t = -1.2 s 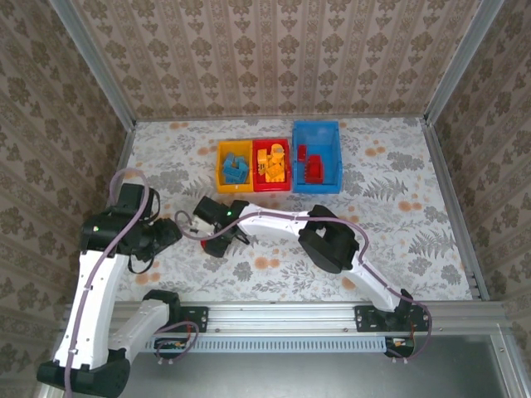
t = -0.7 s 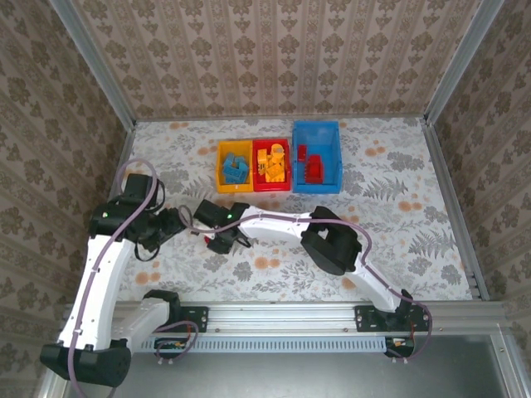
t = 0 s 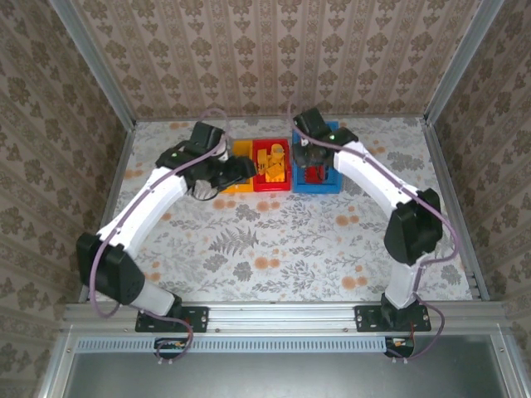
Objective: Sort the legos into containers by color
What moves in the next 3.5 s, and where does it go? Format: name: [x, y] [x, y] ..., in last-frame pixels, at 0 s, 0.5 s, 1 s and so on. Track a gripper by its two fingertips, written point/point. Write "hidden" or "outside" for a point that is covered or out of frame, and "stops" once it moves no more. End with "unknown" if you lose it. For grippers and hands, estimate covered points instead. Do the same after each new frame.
robot's left gripper: [237, 181]/[253, 174] [262, 152]/[277, 147] [262, 154]/[277, 149] [206, 164]/[231, 152] [152, 201]/[183, 194] [157, 195]/[186, 194] [156, 196]/[184, 193] [155, 192]/[184, 189]
robot's right gripper: [300, 158]/[307, 157] [315, 154]/[320, 154] [306, 151]/[321, 151] [322, 144]/[355, 147] [362, 201]/[394, 204] [361, 188]/[390, 190] [362, 184]/[391, 187] [361, 181]/[389, 184]

